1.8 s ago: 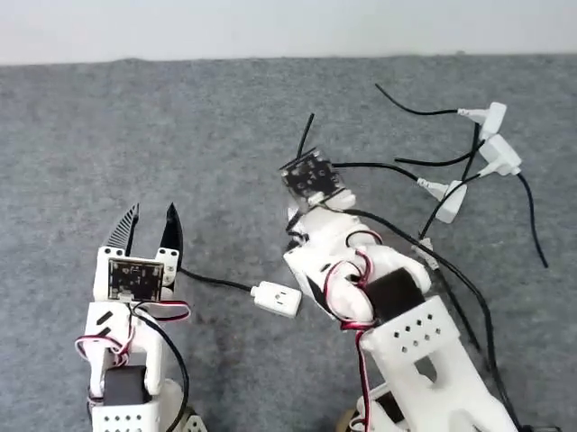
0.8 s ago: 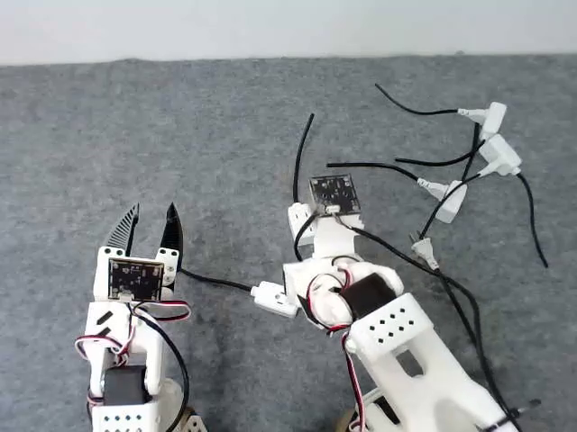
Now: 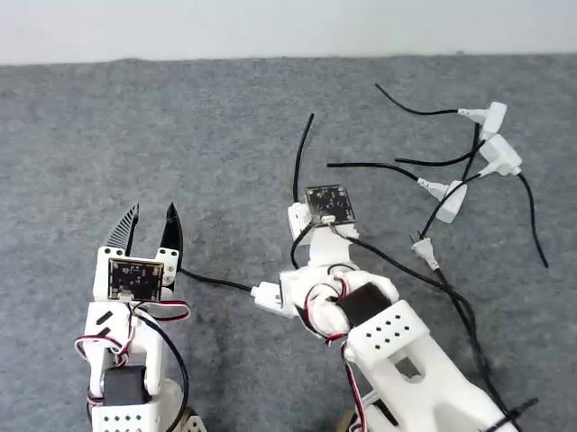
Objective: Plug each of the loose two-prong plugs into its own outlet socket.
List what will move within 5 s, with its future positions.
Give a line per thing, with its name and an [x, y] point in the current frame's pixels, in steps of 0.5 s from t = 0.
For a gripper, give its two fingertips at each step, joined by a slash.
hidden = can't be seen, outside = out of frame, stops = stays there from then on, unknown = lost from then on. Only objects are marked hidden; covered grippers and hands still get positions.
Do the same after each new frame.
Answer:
white two-prong plug with black cord: [306, 274] [300, 277] [293, 257] [286, 237] [284, 230] [305, 242] [342, 212] [368, 208] [379, 208] stops
left gripper: [138, 203]/[172, 203] [138, 203]/[172, 203] [138, 203]/[172, 203] [138, 203]/[172, 203] [138, 203]/[172, 203] [155, 212]/[190, 213] [230, 255]/[264, 266] [262, 306]/[275, 331] [273, 327]/[277, 357] [260, 307]/[264, 337] [241, 274]/[246, 305]
right gripper: [303, 281]/[318, 277] [298, 283]/[313, 280] [289, 264]/[305, 261] [281, 246]/[298, 243] [278, 239]/[293, 239] [298, 250]/[313, 251] [336, 218]/[353, 219] [363, 215]/[380, 216] [373, 215]/[390, 217] stops

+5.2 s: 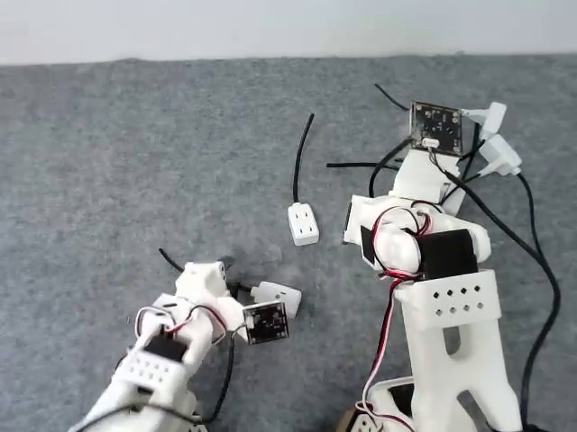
white outlet socket with black cord: [275, 298] [285, 331] [304, 352] [304, 352] [304, 352] [301, 347] [294, 335] [286, 323] [273, 251] [270, 233] [270, 233]
white two-prong plug with black cord: [379, 209] [380, 215] [380, 215] [380, 216] [380, 218] [381, 219] [381, 221] [381, 222] [381, 222] [381, 223] [331, 230]
left gripper: [233, 260]/[239, 292] [250, 312]/[247, 327] [267, 337]/[263, 347] [270, 338]/[267, 348] [272, 339]/[269, 349] [270, 335]/[266, 345] [261, 324]/[258, 334] [252, 314]/[250, 323] [232, 252]/[233, 262] [223, 236]/[227, 253] [212, 230]/[233, 261]
right gripper: [373, 216]/[390, 218] [374, 222]/[391, 224] [374, 222]/[391, 224] [374, 223]/[391, 225] [375, 225]/[392, 227] [375, 226]/[392, 228] [376, 228]/[393, 230] [376, 229]/[393, 231] [376, 229]/[393, 231] [376, 230]/[393, 232] [327, 238]/[343, 236]

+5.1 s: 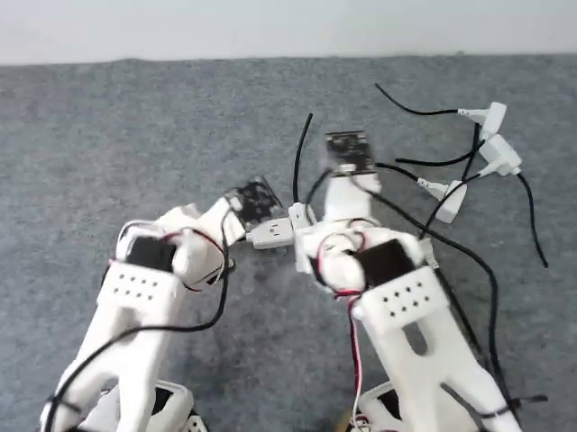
white two-prong plug with black cord: [318, 231] [296, 221] [273, 210] [270, 205] [279, 204] [277, 199] [277, 196] [284, 199] [290, 199] [292, 201] [292, 206]
left gripper: [209, 229]/[234, 263] [191, 218]/[221, 240] [173, 207]/[207, 218] [166, 202]/[202, 208] stops
right gripper: [315, 239]/[331, 237] [292, 230]/[307, 227] [269, 220]/[284, 216] [265, 214]/[279, 210] [273, 211]/[288, 207] [272, 207]/[287, 203] [273, 204]/[288, 199] [280, 207]/[295, 202] [286, 207]/[301, 202] [289, 209]/[303, 204] [289, 214]/[303, 209]

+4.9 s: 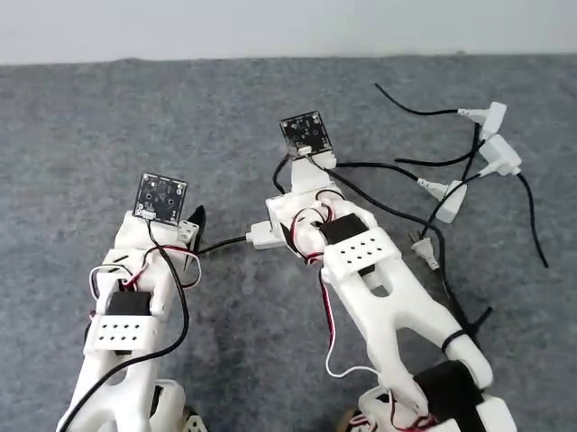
white outlet socket with black cord: hidden [304, 222] [304, 222] [304, 222] [304, 222] [304, 222] [310, 220] [321, 215] [329, 212] [327, 214] [325, 218]
white two-prong plug with black cord: [292, 205] [289, 211] [290, 211] [279, 214] [270, 217] [270, 217] hidden hidden [274, 227] [273, 227] hidden
left gripper: [166, 200]/[202, 205] [166, 200]/[202, 205] [166, 200]/[202, 205] [163, 200]/[199, 205] [160, 200]/[196, 204] [145, 197]/[183, 199] stops
right gripper: [289, 213]/[304, 208] [287, 218]/[301, 212] [288, 218]/[302, 212] [278, 221]/[292, 215] [270, 224]/[284, 217] [270, 224]/[283, 217] [269, 232]/[282, 223] [269, 235]/[283, 224] [267, 235]/[284, 222] [262, 234]/[283, 219] [256, 232]/[278, 215]

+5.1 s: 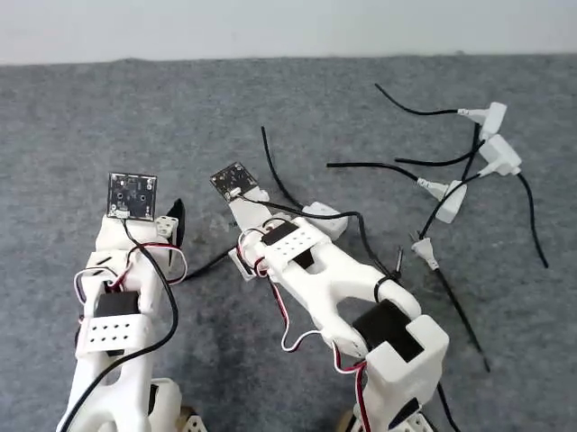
white outlet socket with black cord: [262, 238] [243, 228] [243, 229] [243, 229] [242, 229] [239, 229] [236, 229] [234, 229] stops
white outlet socket with black cord: [325, 219] [324, 218] [335, 212] [338, 209] stops
white two-prong plug with black cord: hidden [246, 215] [247, 214] [240, 214] [233, 214] [230, 214] [228, 214] [225, 215] [222, 215] stops
left gripper: [142, 196]/[180, 198] [141, 197]/[179, 200] [141, 197]/[179, 200] [128, 195]/[167, 195] [115, 193]/[155, 191] [115, 193]/[155, 191] [115, 193]/[155, 191] [105, 195]/[145, 191] [93, 197]/[132, 191] [83, 198]/[122, 192] [83, 198]/[122, 192]
right gripper: [255, 231]/[278, 214] [253, 224]/[281, 206] [249, 228]/[272, 206] [244, 226]/[258, 205] [240, 224]/[244, 204] [237, 224]/[240, 204] [233, 223]/[236, 203] [230, 223]/[232, 204] [228, 224]/[228, 204] stops

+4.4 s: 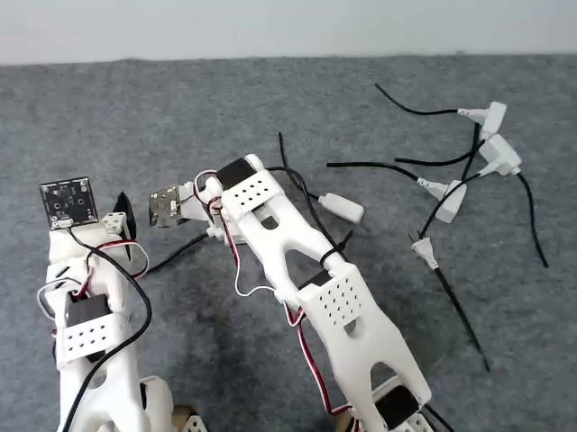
white outlet socket with black cord: [232, 228] [231, 227] [230, 226] [228, 224] [228, 224] [233, 233] [240, 192] [226, 126] [336, 41] hidden [518, 110]
white two-prong plug with black cord: [220, 216] [220, 215] [219, 214] [218, 213] [215, 215] [222, 220] [231, 179] [214, 134] [330, 108] [511, 52] hidden
left gripper: [83, 198]/[122, 192] [83, 198]/[122, 192] [83, 198]/[122, 192] [83, 198]/[122, 192] [83, 198]/[122, 192] [83, 198]/[122, 192] [84, 196]/[122, 189] [82, 192]/[121, 185] [86, 190]/[124, 182] [94, 190]/[132, 186] [100, 189]/[137, 185]
right gripper: [225, 224]/[225, 204] [225, 223]/[224, 203] [224, 222]/[224, 203] [223, 221]/[222, 203] [223, 221]/[218, 203] [228, 226]/[224, 209] [233, 187]/[235, 171] [214, 139]/[224, 121] [348, 87]/[369, 71] [519, 53]/[539, 54] [507, 112]/[523, 116]

